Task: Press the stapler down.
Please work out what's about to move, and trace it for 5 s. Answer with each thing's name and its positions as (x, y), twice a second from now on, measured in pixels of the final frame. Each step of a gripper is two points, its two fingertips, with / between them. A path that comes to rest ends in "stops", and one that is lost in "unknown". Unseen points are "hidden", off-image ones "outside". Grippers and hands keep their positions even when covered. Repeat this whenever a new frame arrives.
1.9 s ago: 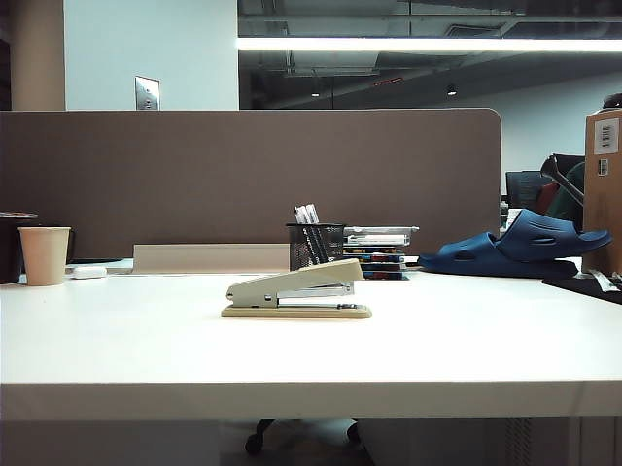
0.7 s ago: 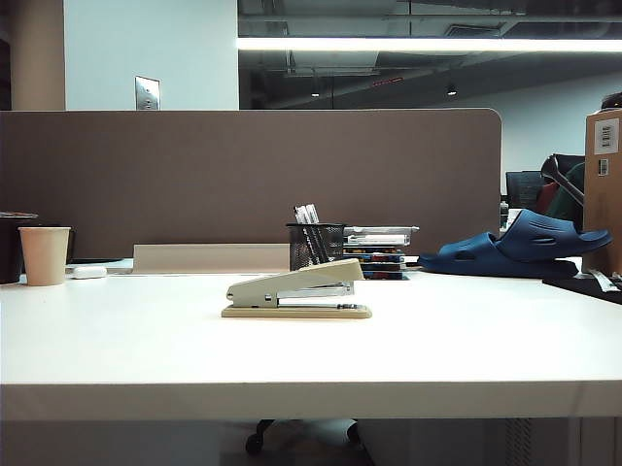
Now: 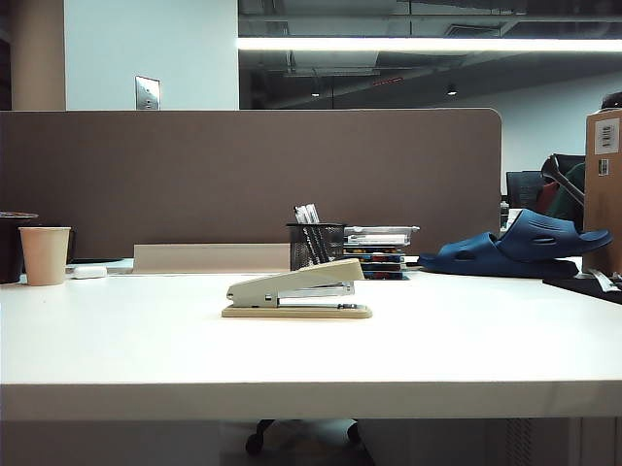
robot's left gripper: (1, 141)/(1, 141) (11, 138)/(11, 138) (14, 159)/(14, 159) (12, 197)/(12, 197) stops
robot's right gripper: outside outside outside outside (414, 57)/(414, 57) (358, 140)/(358, 140) (339, 225)/(339, 225) (336, 249)/(336, 249) (342, 252)/(342, 252) (345, 255)/(345, 255) (348, 264)/(348, 264)

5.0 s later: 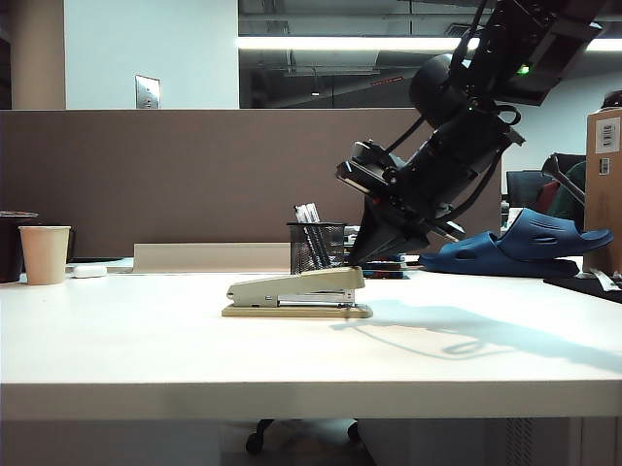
robot's left gripper: (10, 201)/(10, 201) (10, 201)/(10, 201) (10, 201)/(10, 201) (10, 201)/(10, 201) (10, 201)/(10, 201) outside outside outside stops
robot's right gripper: (348, 264)/(348, 264) (345, 272)/(345, 272) (345, 273)/(345, 273) (344, 259)/(344, 259) (336, 168)/(336, 168) (431, 26)/(431, 26) outside outside outside outside outside

